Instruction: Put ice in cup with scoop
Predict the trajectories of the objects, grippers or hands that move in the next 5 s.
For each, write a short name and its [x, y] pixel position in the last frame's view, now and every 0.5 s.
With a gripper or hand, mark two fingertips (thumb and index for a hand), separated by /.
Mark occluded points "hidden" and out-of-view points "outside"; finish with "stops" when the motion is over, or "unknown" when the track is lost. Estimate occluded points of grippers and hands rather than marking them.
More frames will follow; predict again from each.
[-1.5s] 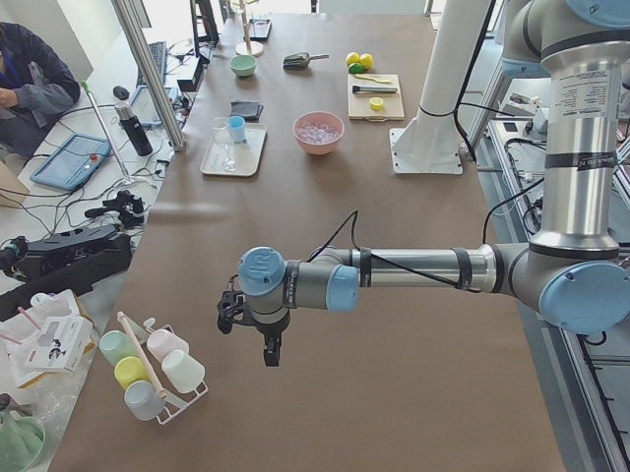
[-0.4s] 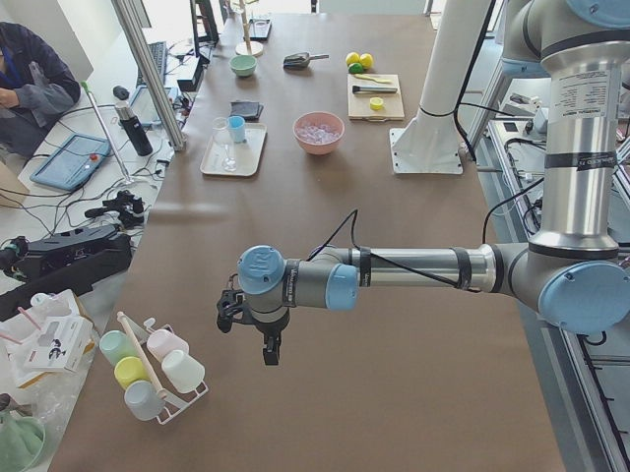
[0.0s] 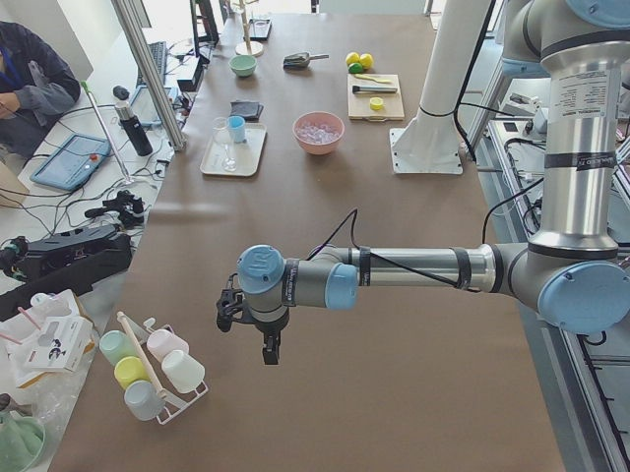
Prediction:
metal scoop: [301, 61] [301, 61] [301, 61] [301, 61] [301, 61] [301, 61] [301, 60] [300, 58] [299, 53] [298, 49] [296, 46]
person's hand: [3, 100]/[0, 110] [8, 112]/[5, 121] [13, 124]/[10, 133] [15, 129]/[12, 137] [17, 129]/[13, 137] [18, 129]/[14, 138] [18, 129]/[14, 138] [18, 129]/[14, 138] [14, 127]/[10, 135] [9, 107]/[5, 114] [2, 82]/[0, 90]
robot's left gripper: [275, 356]/[278, 320] [274, 355]/[277, 319] [265, 325]/[273, 293] [267, 273]/[280, 246] [271, 249]/[286, 225] [277, 220]/[296, 200] [301, 196]/[322, 181] [303, 190]/[327, 181] [288, 184]/[312, 184] [286, 173]/[309, 175] [299, 163]/[321, 165]
robot's right gripper: [317, 16]/[319, 9] [315, 25]/[318, 18] [312, 36]/[317, 29] [317, 48]/[322, 42] [320, 56]/[322, 49] [322, 62]/[322, 54] [319, 65]/[320, 59] [319, 64]/[319, 62] [319, 57]/[319, 55] [313, 49]/[311, 47] [309, 42]/[306, 40]

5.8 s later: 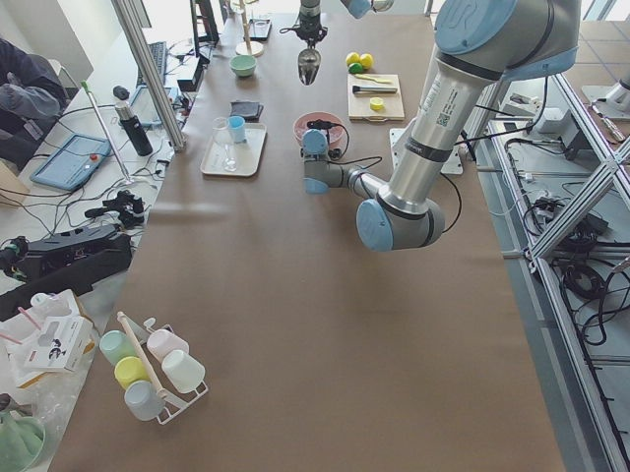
metal scoop: [309, 63] [310, 70] [312, 78] [318, 87] [320, 95] [317, 102] [315, 108] [313, 114] stops
robot's right gripper: [315, 48]/[311, 48] [316, 52]/[311, 52] [315, 58]/[310, 58] [319, 66]/[314, 67] [322, 73]/[317, 73] [320, 77]/[316, 78] [316, 86]/[311, 86] [316, 92]/[311, 92] [317, 97]/[312, 97] [317, 99]/[312, 98] [317, 102]/[313, 101]

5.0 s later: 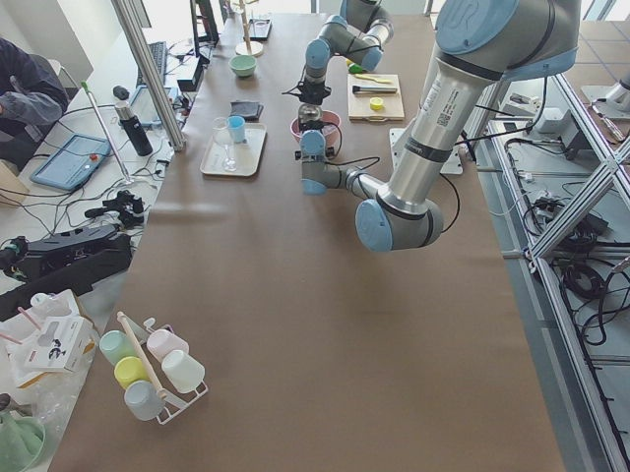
metal scoop: [310, 115] [310, 113] [311, 115] [312, 117] [312, 114] [308, 102] [301, 84] [288, 79] [273, 82] [261, 87] [256, 88]
robot's left gripper: [305, 158]/[326, 156] [304, 158]/[325, 155] [304, 158]/[325, 155] [307, 158]/[328, 153] [309, 157]/[330, 152] [310, 157]/[331, 152] [309, 158]/[330, 153] [302, 164]/[324, 159] [291, 167]/[312, 159] [279, 179]/[300, 167] [263, 200]/[282, 187]
robot's right gripper: [317, 102]/[313, 101] [318, 103]/[313, 101] [321, 110]/[316, 108] [322, 111]/[317, 109] [322, 109]/[318, 107] [326, 102]/[321, 100] [319, 86]/[314, 84] [307, 80]/[304, 78] [296, 80]/[293, 78] [284, 84]/[282, 82] [278, 83]/[275, 81]

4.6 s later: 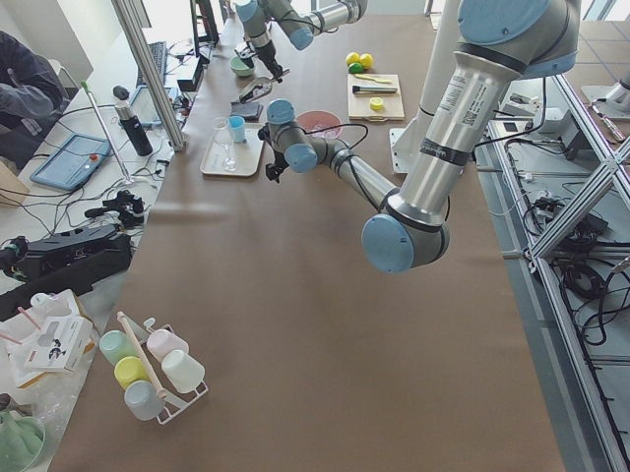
metal scoop: [258, 88] [255, 88] [252, 89] [250, 91] [248, 90] [247, 89] [246, 87] [261, 60] [278, 32] [287, 33] [295, 42]
robot's left gripper: [276, 184]/[296, 172] [257, 205]/[276, 192] [255, 243]/[270, 223] [268, 299]/[276, 270] [280, 340]/[282, 305] [282, 349]/[282, 313] [285, 355]/[283, 319] [284, 355]/[283, 319] [282, 355]/[282, 319] stops
robot's right gripper: [282, 85]/[279, 83] [278, 82]/[276, 80] [276, 80]/[273, 78] [274, 79]/[271, 78] [273, 79]/[270, 77] [272, 78]/[269, 76] [270, 69]/[267, 67] [280, 41]/[278, 39] [309, 28]/[307, 25] [320, 37]/[320, 35] [317, 49]/[318, 47]

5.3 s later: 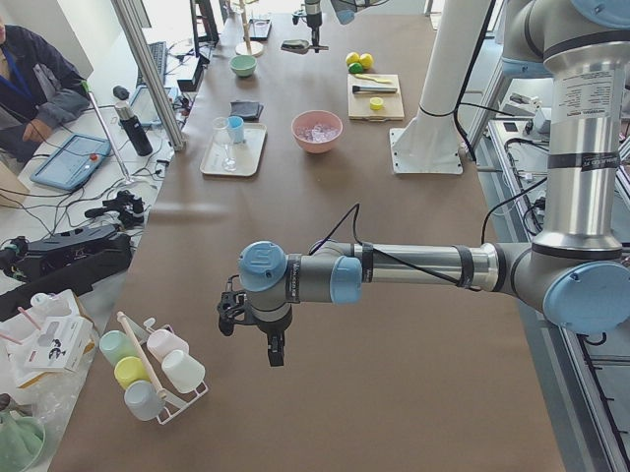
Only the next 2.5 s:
metal scoop: [299, 46] [301, 55] [302, 59] stops
robot's right gripper: [319, 56]/[319, 54] [322, 64]/[322, 62] [322, 66]/[322, 62] [316, 63]/[317, 54] [305, 30]/[307, 24] [314, 1]/outside

